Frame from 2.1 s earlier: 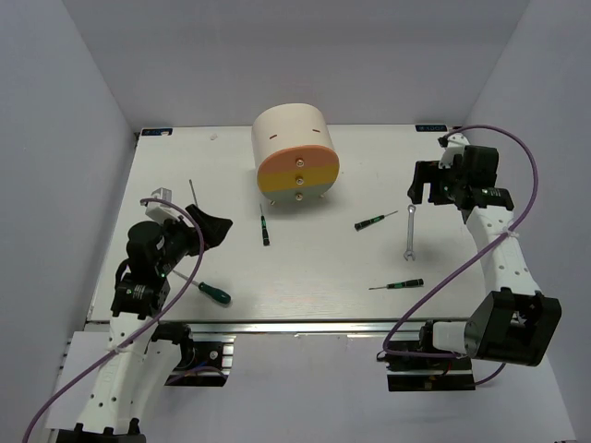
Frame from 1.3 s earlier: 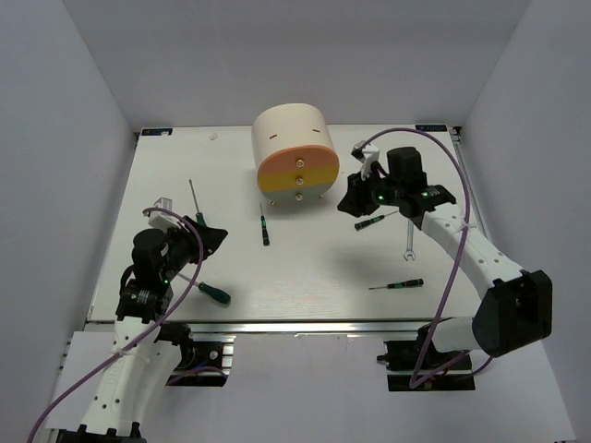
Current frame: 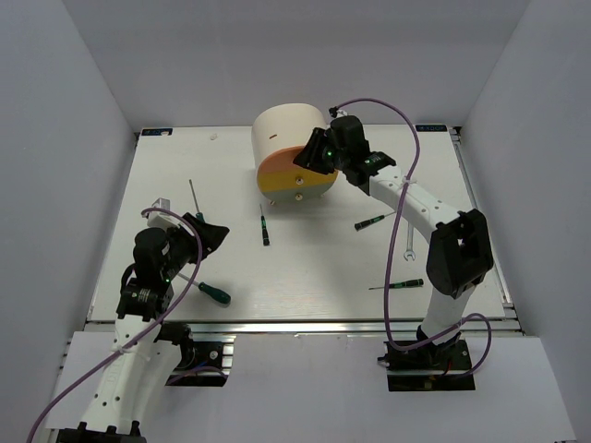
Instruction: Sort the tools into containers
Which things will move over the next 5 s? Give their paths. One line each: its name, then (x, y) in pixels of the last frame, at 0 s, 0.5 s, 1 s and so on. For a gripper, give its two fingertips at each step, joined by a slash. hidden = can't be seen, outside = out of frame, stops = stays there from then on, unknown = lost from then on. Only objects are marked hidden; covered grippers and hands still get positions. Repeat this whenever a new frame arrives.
orange drawer: (298, 159) (299, 163) (308, 177) (308, 177) (308, 177) (309, 177) (314, 176) stops
small black-green precision screwdriver: (264, 226) (264, 226) (264, 226) (264, 226) (264, 226) (264, 226) (265, 225) (270, 209) (278, 187) (287, 164) hidden
robot's left gripper: (213, 236)/(226, 228) (212, 236)/(226, 227) (214, 234)/(227, 226) (221, 235)/(231, 229) (248, 242)/(263, 236) (250, 233)/(266, 229) (256, 235)/(269, 232) (253, 240)/(256, 239) (248, 232)/(252, 231) (278, 185)/(282, 186) (296, 177)/(300, 180)
robot's right gripper: (295, 161)/(302, 163) (300, 167)/(305, 169) (312, 192)/(317, 194) (308, 198)/(325, 202) (320, 225)/(335, 219) (338, 232)/(351, 224) (342, 229)/(355, 221) (343, 227)/(357, 220) (347, 226)/(358, 219) (354, 226)/(354, 226) (357, 227)/(357, 227)

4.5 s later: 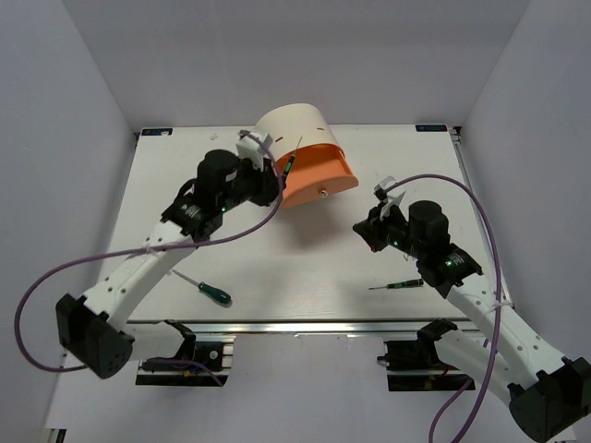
small black-green precision screwdriver: hidden hidden hidden (375, 221) (375, 221) (375, 221) (378, 221) (381, 215) (357, 191) (312, 160) hidden
robot's left gripper: (281, 182)/(284, 183) (296, 177)/(300, 180) (296, 163)/(298, 164) (234, 205)/(254, 204) (226, 238)/(243, 232) (224, 243)/(242, 236) (224, 242)/(242, 235) (226, 241)/(243, 233) stops
robot's right gripper: (354, 226)/(354, 226) (357, 227)/(357, 227) (363, 227)/(364, 227) (376, 227)/(387, 214) (382, 221)/(376, 198) (372, 231)/(366, 217) (372, 224)/(371, 222) (379, 215)/(378, 212) (352, 199)/(351, 195) (302, 155)/(302, 152) (307, 173)/(308, 163)

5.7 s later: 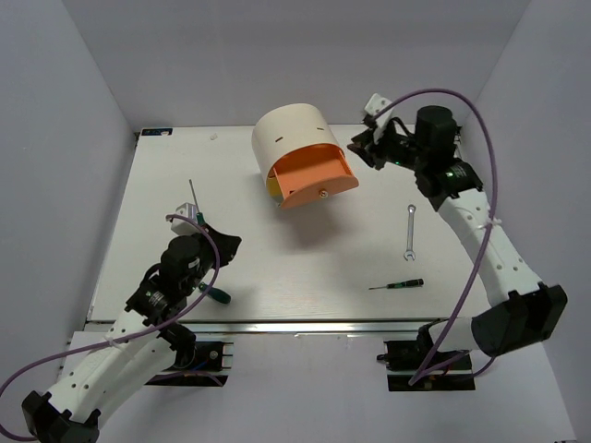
small black-green precision screwdriver: (398, 285) (398, 285) (397, 285) (393, 281) (370, 238) (329, 163) hidden hidden hidden hidden hidden
robot's left gripper: (238, 237)/(238, 237) (234, 240)/(250, 234) (236, 240)/(253, 234) (236, 239)/(252, 233) (237, 239)/(253, 233) (242, 236)/(258, 231) (243, 229)/(259, 224) (259, 181)/(259, 181) (232, 110)/(251, 106) (249, 115)/(266, 113) (257, 115)/(272, 115)
robot's right gripper: (348, 145)/(351, 140) (391, 277)/(392, 255) (402, 290)/(403, 269) (401, 281)/(401, 277) (379, 240)/(379, 239) (328, 164)/(329, 162) (324, 165)/(325, 159) (324, 149)/(324, 148) (340, 221)/(340, 220) (333, 213)/(333, 213) (325, 186)/(325, 186)

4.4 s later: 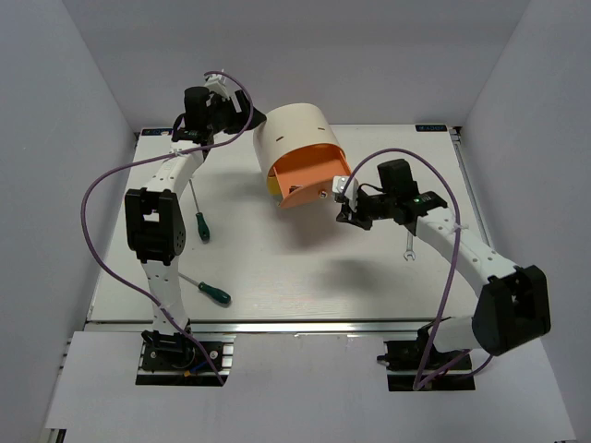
orange drawer: (314, 176) (311, 170) (308, 163) (306, 157) stops
yellow drawer: (305, 178) (305, 177) (305, 177) (306, 176) (306, 176) (306, 176) (306, 176) (307, 176) (317, 188) stops
robot's left gripper: (248, 119)/(265, 116) (255, 113)/(271, 113) (260, 118)/(273, 118) (259, 118)/(273, 118) (247, 114)/(262, 109) (241, 110)/(256, 104) (245, 117)/(260, 111) (247, 117)/(262, 112) (245, 118)/(260, 112) (214, 126)/(219, 124) (196, 211)/(214, 205)
robot's right gripper: (336, 219)/(336, 219) (326, 191)/(326, 191) (312, 171)/(312, 171) (311, 171)/(311, 170) (315, 198)/(328, 189) (303, 183)/(317, 183) (303, 180)/(311, 180) (305, 179)/(311, 180) (323, 207)/(328, 207) (319, 213)/(333, 212) (323, 239)/(335, 230)

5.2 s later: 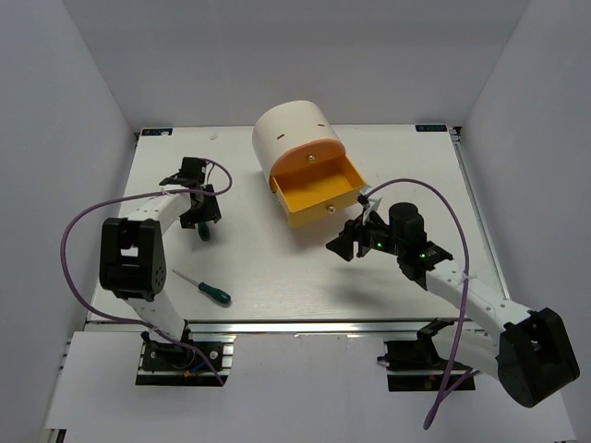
large green-handled screwdriver: (199, 213) (208, 208) (227, 192) (238, 185) (273, 193) (302, 196) (310, 189) (311, 183) (313, 186) stops
robot's left gripper: (194, 226)/(213, 221) (200, 228)/(210, 226) (228, 209)/(236, 205) (236, 204)/(242, 199) (265, 209)/(270, 206) (290, 201)/(297, 199) (301, 202)/(309, 200) (301, 193)/(309, 191) (307, 174)/(321, 172) (263, 177)/(268, 177) (186, 200)/(200, 194)
robot's right gripper: (326, 244)/(338, 234) (333, 244)/(346, 234) (339, 243)/(352, 233) (342, 244)/(355, 234) (342, 243)/(356, 233) (345, 244)/(358, 234) (348, 244)/(362, 234) (349, 244)/(363, 234) (345, 251)/(358, 236) (314, 262)/(314, 259) (220, 305)/(226, 283)

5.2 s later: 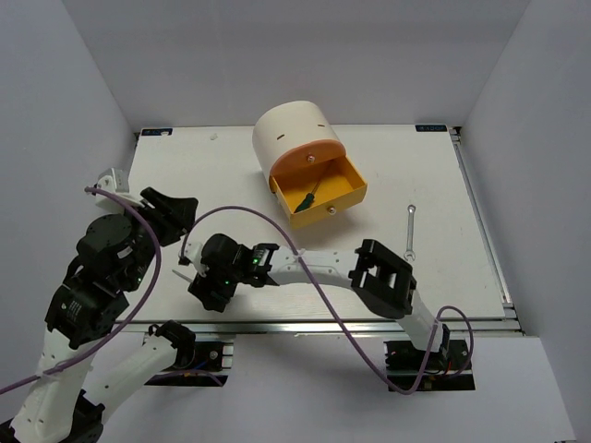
orange drawer: (307, 155) (307, 155) (307, 155) (307, 155) (307, 155) (307, 155) (307, 155) (308, 155) (308, 153) (305, 148) (302, 144)
yellow drawer: (319, 192) (319, 192) (319, 192) (319, 192) (319, 192) (319, 192) (319, 192) (319, 192) (318, 190) (313, 182) (306, 173)
large green-handled screwdriver: (313, 191) (313, 191) hidden hidden (313, 191) (313, 191) (313, 191) (313, 191) (312, 189) (306, 180) (298, 168)
large green-handled screwdriver: (204, 288) (201, 286) (225, 261) (260, 225) (317, 174) (327, 182) (325, 186) (325, 187) (322, 185) (317, 175) (312, 162)
robot's left gripper: (181, 204)/(195, 197) (172, 213)/(186, 206) (177, 216)/(191, 209) (177, 214)/(190, 207) (195, 211)/(208, 205) (213, 208)/(228, 203) (241, 185)/(243, 185) (231, 111)/(251, 104) (257, 115)/(274, 114) (256, 113)/(272, 114) (252, 112)/(268, 113)
robot's right gripper: (206, 306)/(216, 284) (215, 296)/(224, 279) (237, 284)/(241, 275) (258, 246)/(260, 236) (332, 184)/(336, 174) (342, 186)/(344, 177) (335, 174)/(337, 168) (363, 217)/(363, 217) (339, 224)/(339, 224) (330, 203)/(330, 203) (316, 179)/(316, 179)

